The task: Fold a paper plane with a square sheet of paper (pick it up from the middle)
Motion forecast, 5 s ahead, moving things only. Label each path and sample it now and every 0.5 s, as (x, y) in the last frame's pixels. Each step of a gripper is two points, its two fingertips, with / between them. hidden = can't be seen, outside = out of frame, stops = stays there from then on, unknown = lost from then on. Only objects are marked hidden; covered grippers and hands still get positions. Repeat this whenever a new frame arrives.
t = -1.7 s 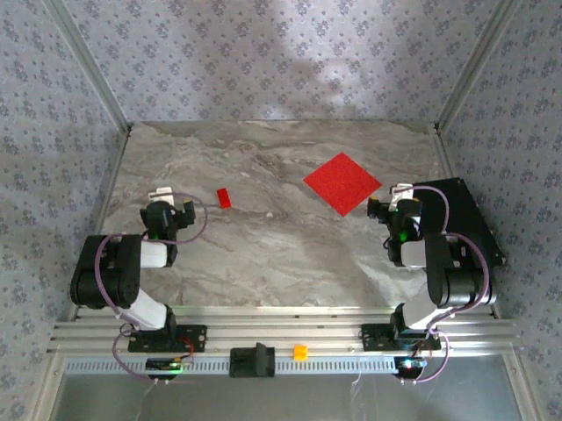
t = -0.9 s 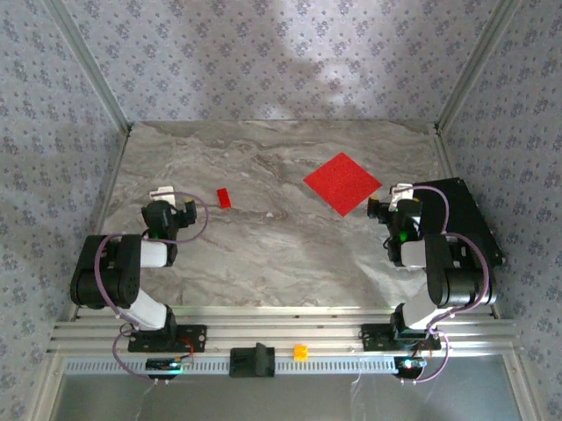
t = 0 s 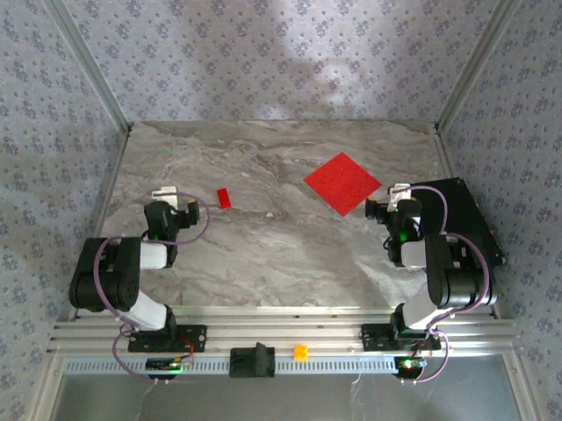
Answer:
red square paper sheet: (342, 184) (342, 184) (342, 184) (342, 184) (342, 184) (342, 185) (326, 211) (314, 233) (303, 238) (289, 240) (279, 239)
robot's left gripper: (159, 204)/(189, 201) (146, 202)/(177, 194) (138, 203)/(168, 189) (158, 215)/(184, 199) (170, 225)/(195, 210) (175, 228)/(199, 213) (174, 228)/(198, 213) (186, 229)/(207, 212) (200, 228)/(221, 212) (212, 235)/(235, 222) (210, 233)/(235, 221)
robot's right gripper: (374, 198)/(404, 199) (379, 195)/(410, 197) (384, 203)/(414, 211) (374, 200)/(392, 215) (342, 187)/(359, 201) (327, 179)/(344, 191) (317, 213)/(337, 219) (303, 243)/(325, 244) (308, 228)/(328, 235) (292, 234)/(312, 237) (279, 232)/(301, 236)

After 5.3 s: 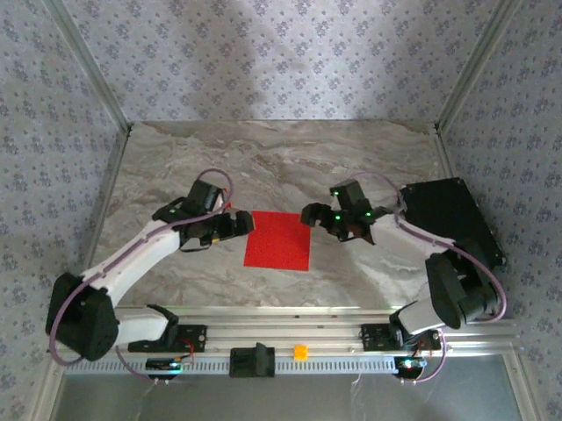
robot's left gripper: (220, 235)/(248, 227) (254, 233)/(285, 233) (261, 228)/(291, 231) (256, 216)/(286, 220) (256, 217)/(285, 220) (254, 226)/(284, 227) (255, 230)/(285, 231) (263, 232)/(294, 234) (263, 233)/(293, 234) (261, 237)/(291, 238) (265, 230)/(295, 231)
robot's right gripper: (303, 218)/(325, 227) (334, 226)/(356, 239) (342, 235)/(364, 250) (340, 238)/(362, 253) (338, 243)/(360, 257) stops

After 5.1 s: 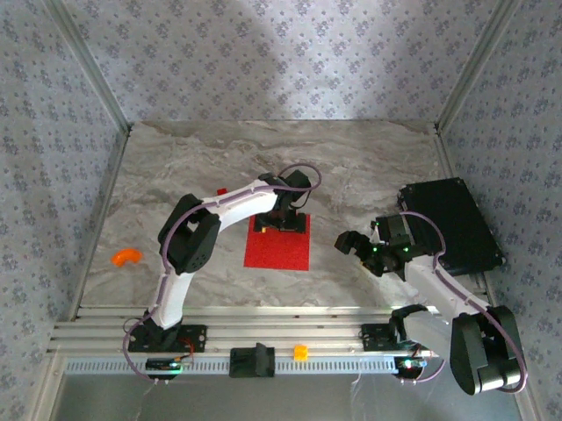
red square paper sheet: (279, 239) (279, 239) (279, 240) (279, 241) (285, 237) (296, 229) (302, 231) (299, 235) (294, 240) stops
robot's left gripper: (265, 230)/(295, 231) (264, 235)/(293, 237) (264, 236)/(292, 237) (269, 236)/(288, 237) (282, 228)/(294, 227) (288, 225)/(298, 221) (298, 226)/(306, 221) (290, 230)/(299, 224) (285, 240)/(295, 235) stops
robot's right gripper: (338, 245)/(360, 261) (338, 246)/(360, 262) (339, 246)/(360, 263) (338, 244)/(359, 261) (342, 244)/(365, 261) (343, 239)/(365, 257) (337, 232)/(360, 252) (331, 231)/(354, 250) (329, 233)/(352, 251) (328, 230)/(350, 248) (327, 232)/(348, 249)

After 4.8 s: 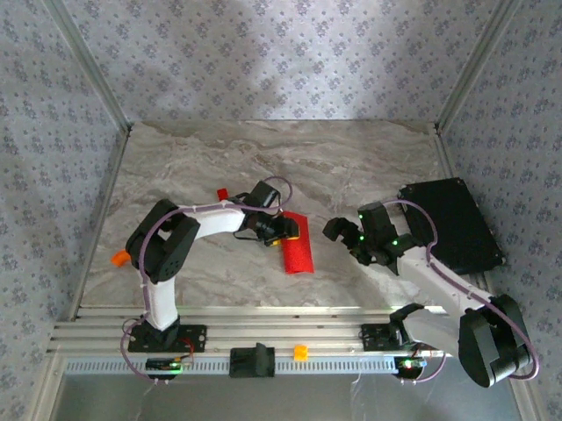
robot's left gripper: (284, 241)/(296, 236) (281, 241)/(294, 238) (281, 241)/(294, 238) (280, 241)/(297, 238) (277, 240)/(295, 238) (275, 240)/(294, 238) (269, 240)/(289, 239) stops
robot's right gripper: (328, 232)/(350, 249) (325, 232)/(347, 249) (322, 229)/(343, 245) (321, 232)/(342, 248) (320, 233)/(342, 248) (318, 234)/(340, 249) (312, 241)/(326, 249) (310, 243)/(321, 250) (304, 239)/(307, 241) (299, 243)/(300, 243) (300, 248)/(300, 248)

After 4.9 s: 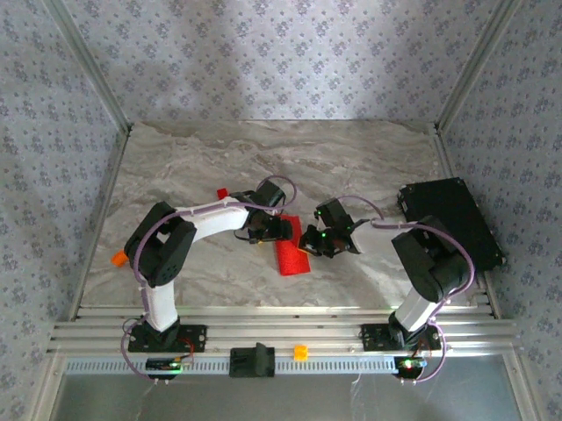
robot's left gripper: (266, 240)/(286, 238) (267, 238)/(288, 236) (274, 239)/(291, 237) (275, 246)/(289, 245) stops
robot's right gripper: (300, 247)/(301, 248) (302, 252)/(303, 252) (305, 253)/(305, 253) (305, 251)/(306, 252) (317, 238)/(323, 242) (339, 243)/(345, 249) (335, 247)/(344, 254) (327, 244)/(340, 254) (325, 241)/(340, 250) (322, 239)/(335, 247) (322, 240)/(333, 246)

